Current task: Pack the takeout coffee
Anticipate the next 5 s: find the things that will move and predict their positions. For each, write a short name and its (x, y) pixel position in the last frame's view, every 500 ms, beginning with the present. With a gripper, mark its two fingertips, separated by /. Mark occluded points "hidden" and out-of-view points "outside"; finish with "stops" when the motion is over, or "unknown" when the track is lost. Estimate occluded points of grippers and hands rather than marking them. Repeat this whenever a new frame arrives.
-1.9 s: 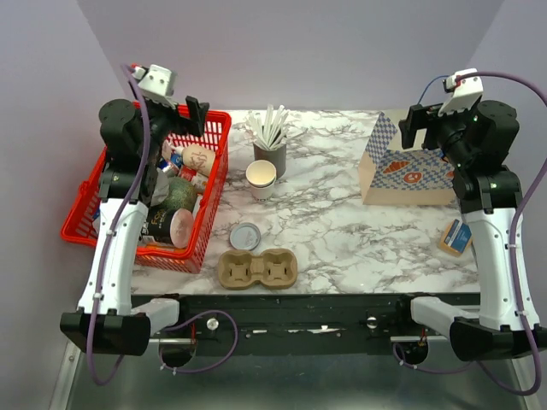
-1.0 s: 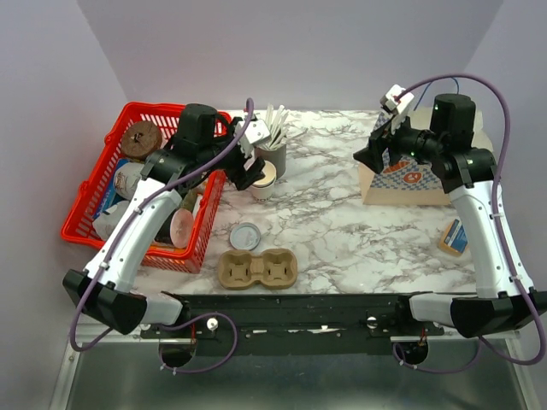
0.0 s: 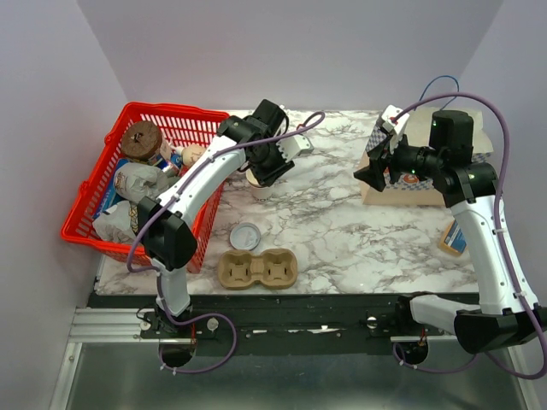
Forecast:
dark paper cup: (262, 178) (262, 178) (262, 178) (262, 178) (262, 178) (262, 178) (260, 176) (254, 169) hidden hidden (332, 221)
robot's left gripper: (267, 176)/(271, 186) (266, 180)/(269, 186) (269, 181)/(271, 187) (268, 178)/(272, 186) (267, 178)/(270, 186) (268, 182)/(269, 184) (265, 181)/(265, 181) (258, 174)/(258, 174) (277, 172)/(277, 172) (314, 207)/(314, 207) (334, 228)/(334, 228)
robot's right gripper: (355, 174)/(367, 154) (354, 175)/(367, 155) (353, 177)/(366, 158) (353, 179)/(366, 160) (353, 181)/(365, 162) (353, 182)/(365, 163) (352, 182)/(365, 163) (352, 183)/(364, 164) (360, 182)/(376, 165) (413, 166)/(436, 163) (412, 172)/(436, 168)

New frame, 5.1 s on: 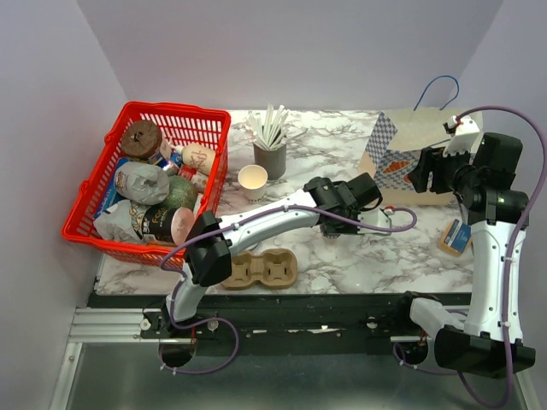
robot's left gripper: (334, 228)/(334, 228) (334, 229)/(334, 232) (337, 195)/(339, 216) (253, 212)/(263, 226) (260, 226)/(270, 236) (262, 231)/(269, 236) (260, 234)/(266, 239) (259, 238)/(263, 241) (259, 241)/(259, 241) (261, 242)/(261, 242) (266, 245)/(266, 245)
robot's right gripper: (410, 174)/(433, 170) (408, 173)/(431, 169) (405, 171)/(427, 168) (403, 158)/(425, 155) (402, 158)/(424, 155) (402, 159)/(423, 156) stops

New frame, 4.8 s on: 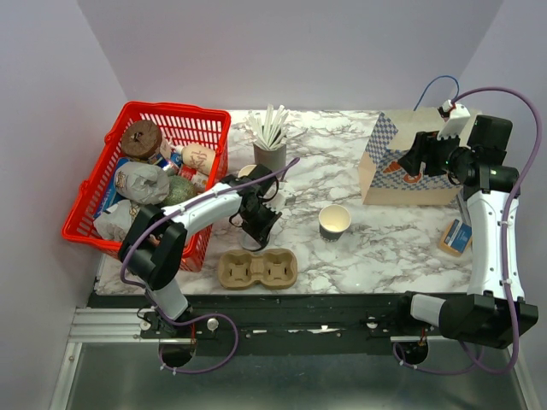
translucent white lid: (254, 237) (256, 232) (257, 235) (262, 236) (263, 237) (263, 237) (263, 237) (263, 237) (261, 236) (253, 230) (246, 223)
black lid: (254, 238) (256, 234) (257, 237) (262, 238) (263, 238) (263, 238) (263, 238) (263, 238) (261, 238) (253, 232) (246, 225)
robot's left gripper: (265, 245)/(265, 245) (265, 237)/(265, 237) (268, 242)/(268, 242) (270, 238)/(270, 239) (268, 235)/(270, 239) (264, 232)/(267, 236) (257, 229)/(259, 232) (251, 223)/(255, 228) (251, 228)/(255, 233) (239, 214)/(243, 219) (249, 210)/(252, 215)

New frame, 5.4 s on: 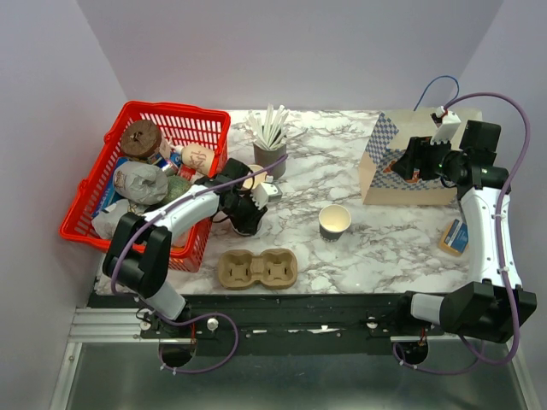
translucent white lid: (246, 223) (245, 224) (244, 224) (243, 222) (243, 222) (244, 222) (247, 217) (251, 212) (254, 216) (254, 216) hidden
black lid: (246, 225) (245, 225) (244, 225) (243, 224) (243, 224) (244, 224) (252, 225) (265, 233) (268, 241) stops
robot's left gripper: (254, 229)/(257, 233) (257, 232)/(259, 234) (257, 233)/(257, 233) (255, 226)/(255, 226) (251, 227)/(254, 232) (252, 232)/(253, 233) (255, 230)/(255, 230) (252, 208)/(252, 208) (250, 219)/(252, 223) (253, 223)/(254, 227) (253, 231)/(253, 233)
robot's right gripper: (393, 166)/(413, 164) (392, 168)/(413, 165) (392, 168)/(413, 165) (392, 168)/(413, 165) (392, 168)/(412, 166) (392, 168)/(412, 166) (392, 168)/(412, 166) (348, 189)/(362, 174) (342, 188)/(355, 169) (346, 189)/(360, 169) (349, 188)/(364, 167)

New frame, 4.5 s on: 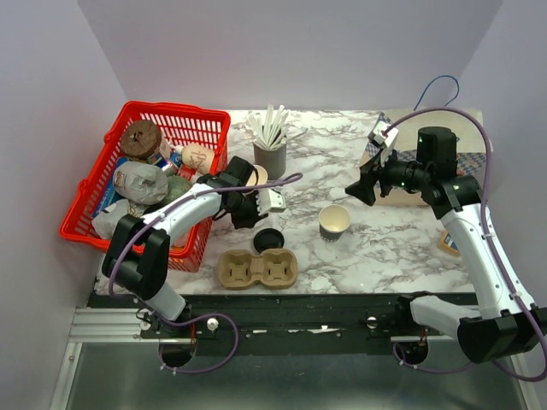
translucent white lid: (254, 216) hidden hidden hidden hidden hidden (270, 210) (299, 201) (348, 190) (352, 204) (345, 211)
robot's left gripper: (253, 223)/(254, 227) (253, 231)/(253, 233) (253, 228)/(253, 228) (264, 220)/(265, 228) (264, 215)/(268, 225) (266, 218)/(268, 222) (270, 220)/(270, 220) (302, 208)/(302, 208) (351, 197)/(351, 197) (351, 204)/(351, 204) (344, 210)/(344, 210)
robot's right gripper: (346, 189)/(360, 169) (349, 188)/(364, 167) (349, 188)/(364, 167) (352, 189)/(369, 170) (352, 191)/(369, 172) (351, 190)/(369, 172) (352, 192)/(370, 174) (371, 186)/(392, 178) (373, 196)/(387, 196) (364, 207)/(377, 209) (353, 207)/(367, 208)

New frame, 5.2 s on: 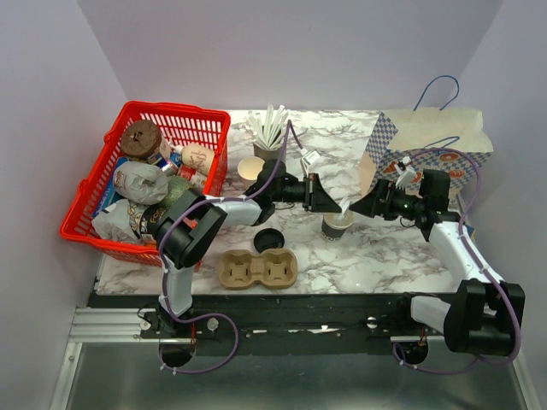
robot's left gripper: (342, 209)/(342, 209) (337, 210)/(340, 211) (331, 211)/(336, 212) (327, 210)/(333, 212) (324, 207)/(331, 209) (322, 203)/(330, 206) (321, 201)/(329, 204) (325, 201)/(333, 204) (331, 195)/(338, 199) (321, 197)/(331, 201) (323, 200)/(333, 203)
robot's right gripper: (351, 207)/(365, 209) (346, 208)/(361, 210) (345, 208)/(360, 211) (344, 208)/(359, 211) (342, 209)/(357, 211) (340, 207)/(354, 210) (340, 206)/(354, 209) (339, 206)/(353, 209) (339, 206)/(353, 209) (342, 205)/(359, 205) (343, 213)/(359, 214)

